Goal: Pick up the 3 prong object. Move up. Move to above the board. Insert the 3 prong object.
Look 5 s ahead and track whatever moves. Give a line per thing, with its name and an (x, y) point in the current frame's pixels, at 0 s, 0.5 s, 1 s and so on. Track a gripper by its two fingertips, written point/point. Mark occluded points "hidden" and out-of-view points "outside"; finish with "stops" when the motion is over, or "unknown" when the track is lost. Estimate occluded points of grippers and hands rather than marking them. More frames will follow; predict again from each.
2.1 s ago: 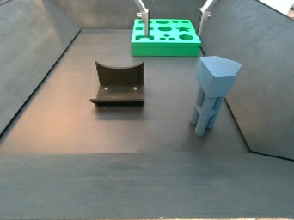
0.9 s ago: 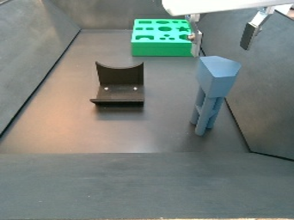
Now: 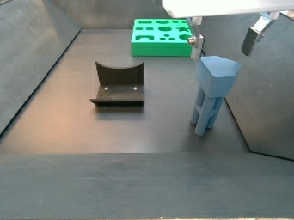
blue three-prong object: (214, 90) (214, 90) (214, 90) (214, 90) (217, 88) (217, 87) (215, 70) (213, 48) (211, 26) (205, 16) (198, 9)
gripper: (198, 59)/(241, 54) (199, 62)/(242, 58) (199, 72)/(241, 68) (196, 82)/(237, 79) (210, 80)/(229, 78) (211, 78)/(229, 77) (213, 66)/(233, 66) (214, 40)/(236, 41) (209, 1)/(237, 4) outside outside

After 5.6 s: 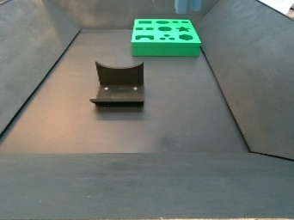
blue three-prong object: (189, 1) hidden hidden hidden hidden hidden hidden (168, 2) (168, 5) (169, 9) (170, 12)

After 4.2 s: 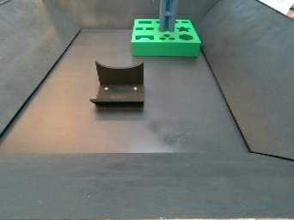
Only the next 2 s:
blue three-prong object: (169, 7) (169, 10) (170, 13) (170, 16) (171, 19)
gripper: outside outside outside (167, 1)/(178, 3) (169, 4)/(180, 6)

